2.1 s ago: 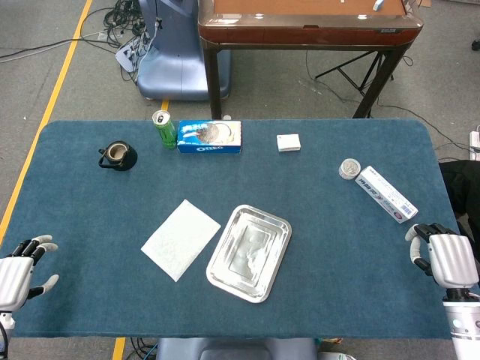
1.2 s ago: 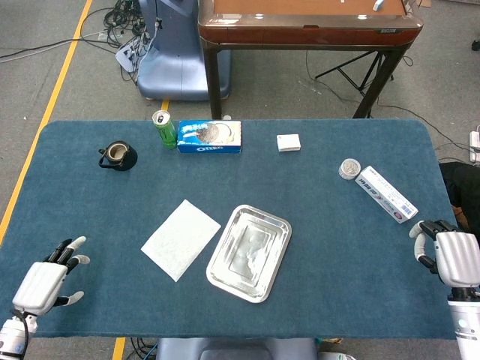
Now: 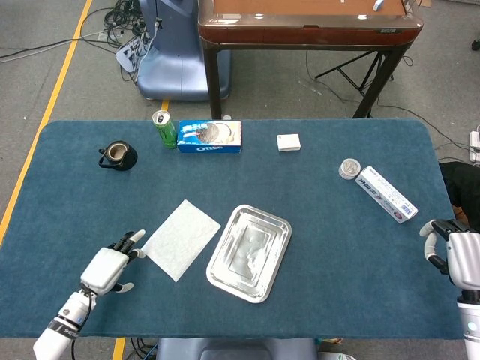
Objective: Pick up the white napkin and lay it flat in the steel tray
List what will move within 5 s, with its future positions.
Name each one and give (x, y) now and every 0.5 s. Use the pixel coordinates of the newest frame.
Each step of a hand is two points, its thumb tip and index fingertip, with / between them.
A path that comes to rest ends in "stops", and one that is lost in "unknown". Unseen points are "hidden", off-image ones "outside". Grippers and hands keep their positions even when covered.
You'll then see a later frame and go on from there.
white napkin: (181, 239) (181, 239) (181, 239) (181, 239) (181, 239) (181, 239) (182, 237) (183, 234) (184, 233) (185, 232) (185, 229)
left robot hand: (132, 285)/(143, 255) (143, 281)/(151, 253) (146, 277)/(155, 251) (150, 275)/(159, 250) (155, 273)/(163, 250) (161, 270)/(167, 249) (164, 266)/(167, 249) (164, 260)/(166, 251) (163, 257)/(165, 251) (163, 252)/(164, 248) (160, 246)/(161, 241)
right robot hand: (432, 235)/(421, 234) (433, 235)/(421, 234) (433, 235)/(421, 234) (433, 235)/(421, 234) (433, 235)/(421, 234) (432, 235)/(421, 234) (432, 235)/(421, 234) (432, 235)/(421, 234) (433, 234)/(422, 234) (439, 234)/(427, 233) (445, 233)/(433, 232)

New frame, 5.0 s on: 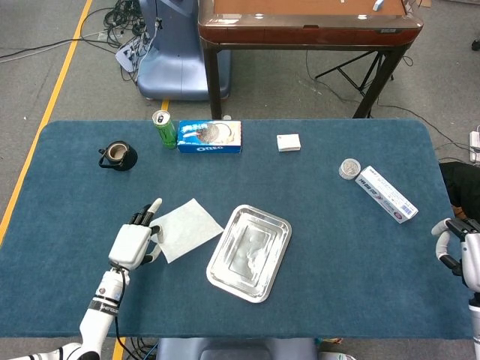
white napkin: (185, 229) (191, 224) (199, 227) (227, 238) (228, 240) (222, 251) (221, 262) (227, 268) (230, 267) (237, 259) (242, 255)
left robot hand: (160, 246)/(161, 241) (174, 235)/(175, 229) (191, 227)/(193, 222) (205, 224)/(206, 220) (205, 237)/(206, 232) (199, 257)/(201, 253) (199, 275)/(201, 271) (203, 283)/(206, 279) (207, 282)/(210, 278) (213, 279)/(216, 275) (219, 278)/(223, 273)
right robot hand: (445, 233)/(433, 232) (445, 233)/(433, 232) (448, 232)/(435, 232) (446, 233)/(434, 232) (452, 232)/(439, 231) (468, 232)/(455, 230) (473, 232)/(458, 230) (477, 232)/(463, 229) (478, 232)/(465, 230) outside outside

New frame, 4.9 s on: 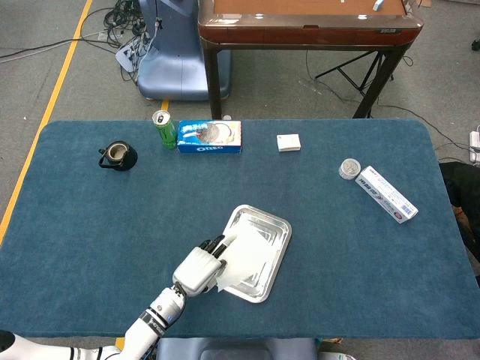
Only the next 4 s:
left robot hand: (217, 277)/(221, 273) (227, 281)/(233, 272) (232, 285)/(245, 268) (234, 286)/(252, 261) (236, 286)/(257, 257) (231, 280)/(253, 246) (205, 272)/(225, 233) (135, 266)/(149, 219) (81, 282)/(81, 232)

